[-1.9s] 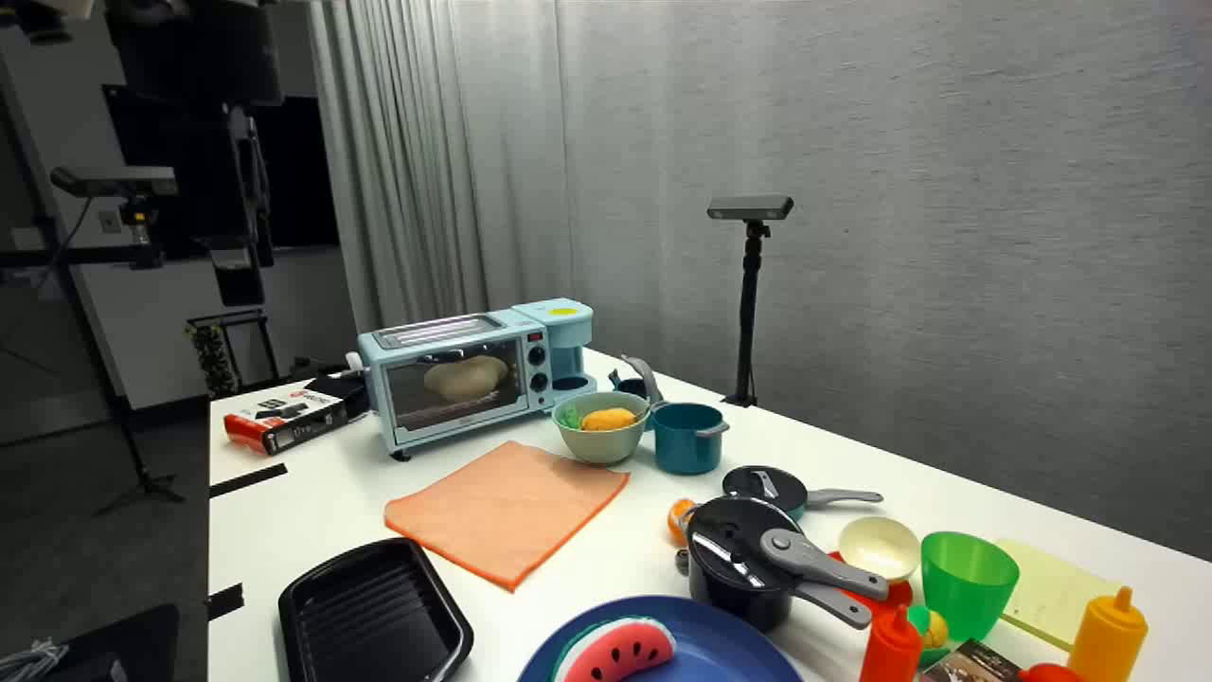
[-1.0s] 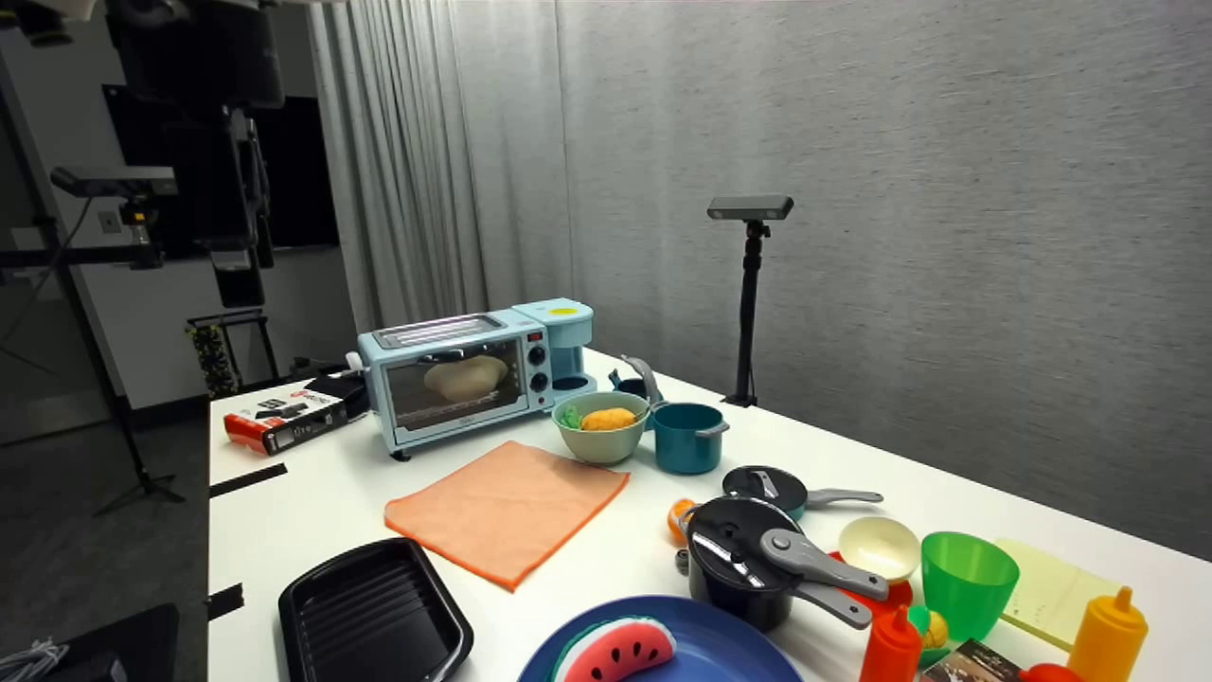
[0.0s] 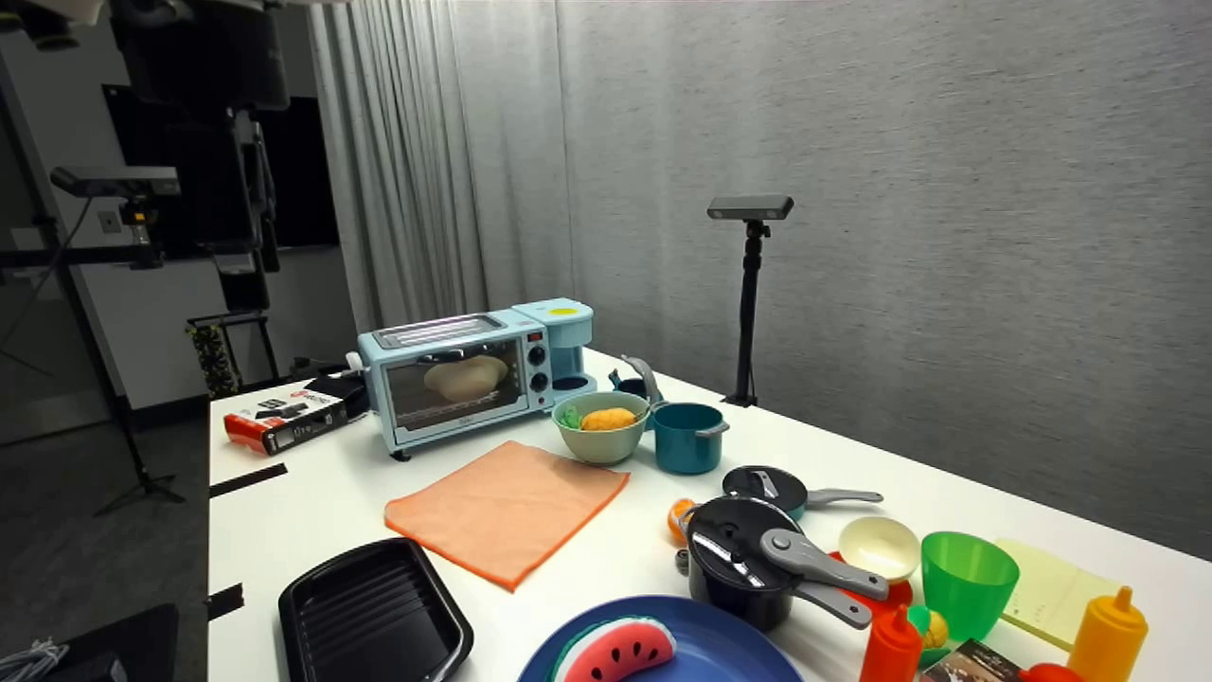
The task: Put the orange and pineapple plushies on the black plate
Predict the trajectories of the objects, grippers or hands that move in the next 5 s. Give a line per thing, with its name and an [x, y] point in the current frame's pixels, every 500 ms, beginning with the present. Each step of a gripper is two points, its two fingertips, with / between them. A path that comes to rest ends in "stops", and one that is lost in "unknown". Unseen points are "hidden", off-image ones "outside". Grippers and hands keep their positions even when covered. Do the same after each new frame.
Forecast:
gripper: [250, 306]/[265, 273] [369, 338]/[372, 304] [463, 361]/[457, 328] [473, 360]/[466, 328] [473, 360]/[466, 328] [477, 386]/[469, 355] [546, 519]/[528, 478] [583, 634]/[557, 576] outside/[571, 648] outside/[585, 653] [611, 664]/[589, 601]

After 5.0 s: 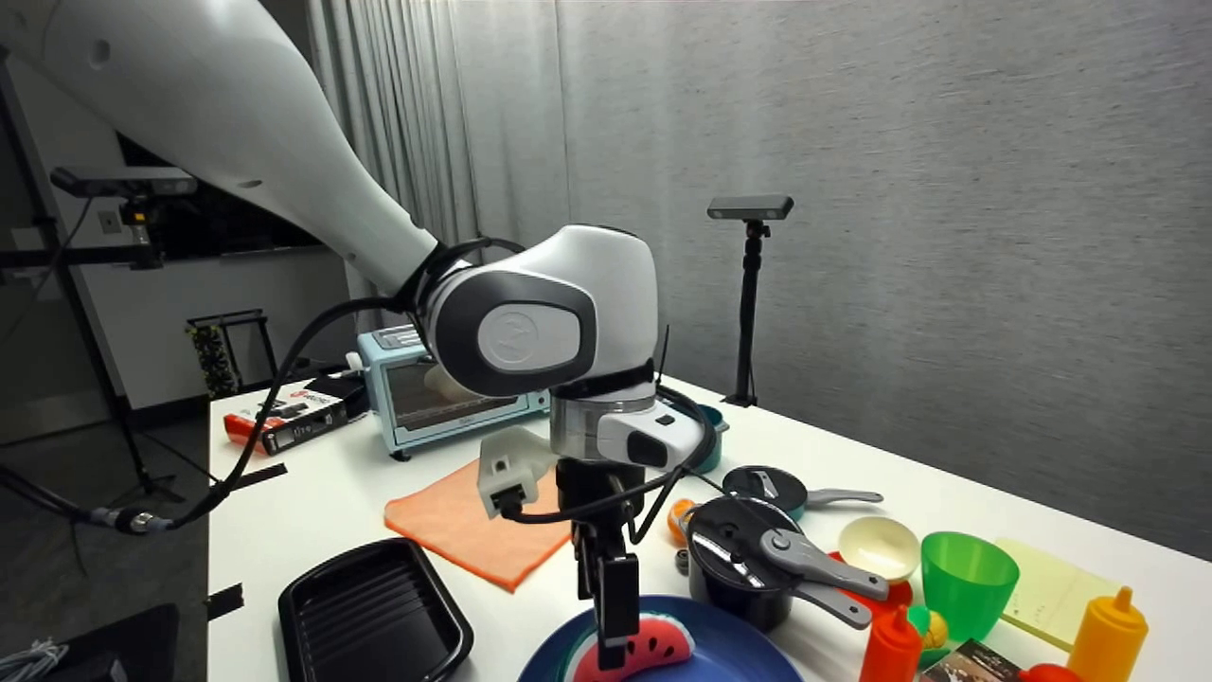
watermelon slice plushie: [629, 648] [629, 649] [638, 665] [594, 569] [505, 500] [434, 504] [413, 532] [392, 561] [360, 624] stops
gripper: [611, 664]/[589, 601] outside/[604, 621] [628, 677]/[626, 653] [592, 579]/[590, 573] [502, 499]/[498, 494] [429, 504]/[423, 499] [394, 541]/[387, 537] [391, 564]/[381, 559] [434, 553]/[386, 532] [511, 497]/[460, 473] [573, 427]/[527, 409]

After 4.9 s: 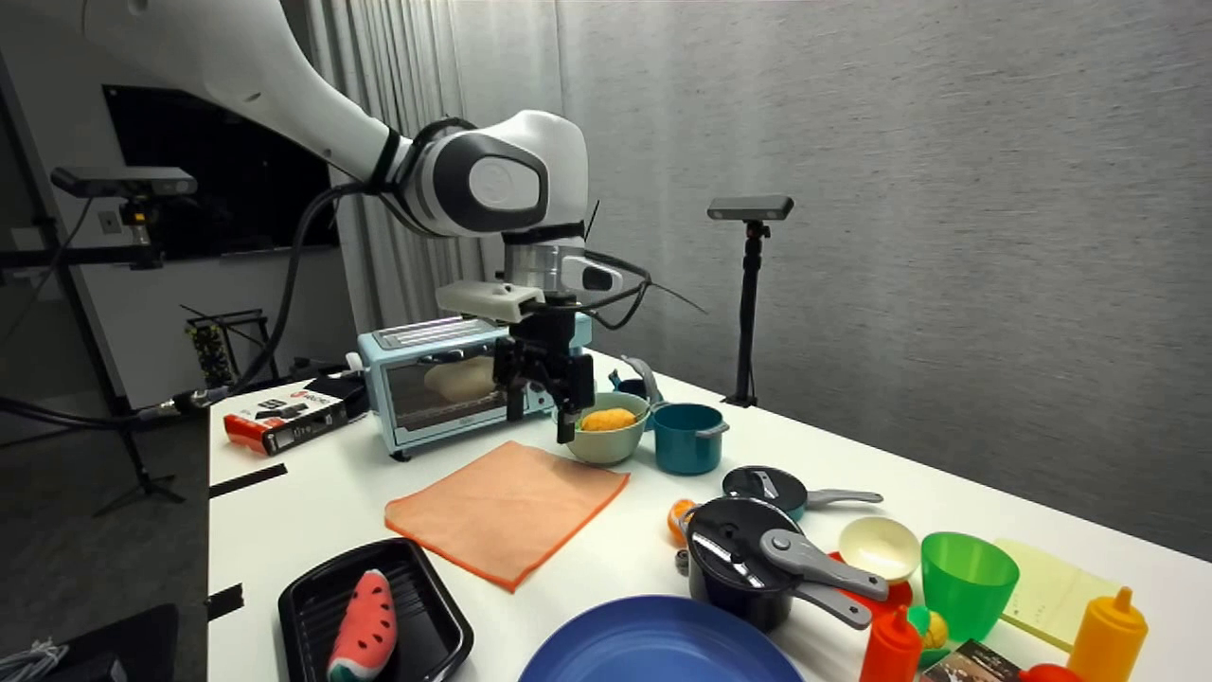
pineapple plushie: [598, 422] [598, 422] [598, 422] [598, 422] [598, 422] [598, 422] [599, 422] [600, 421] [592, 398] [574, 385] [546, 399]
gripper: [565, 440]/[518, 422] [574, 424]/[528, 406] [574, 424]/[528, 407] [592, 422]/[549, 405] [610, 414]/[568, 399] [620, 431]/[584, 414] [630, 425]/[603, 411] [614, 424]/[607, 420] [614, 382]/[610, 381] [595, 364]/[591, 363] [566, 382]/[561, 381]

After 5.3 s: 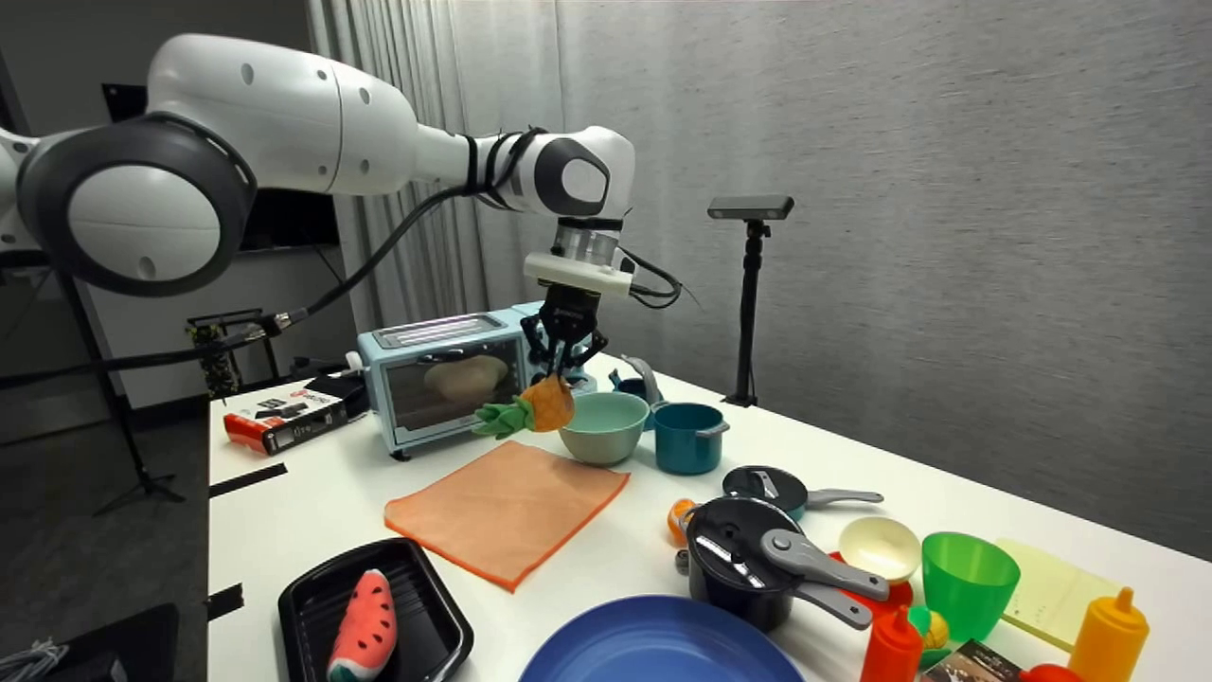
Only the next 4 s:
pineapple plushie: [530, 409] [528, 409] [471, 439] [409, 472] [353, 512] [312, 560] [318, 604] stops
gripper: [556, 391]/[550, 390] [554, 390]/[549, 389] [522, 412]/[517, 411] [455, 448]/[450, 446] [387, 502]/[381, 499] [363, 543]/[348, 535] [419, 523]/[360, 507] [459, 452]/[391, 445] [469, 429]/[415, 413]

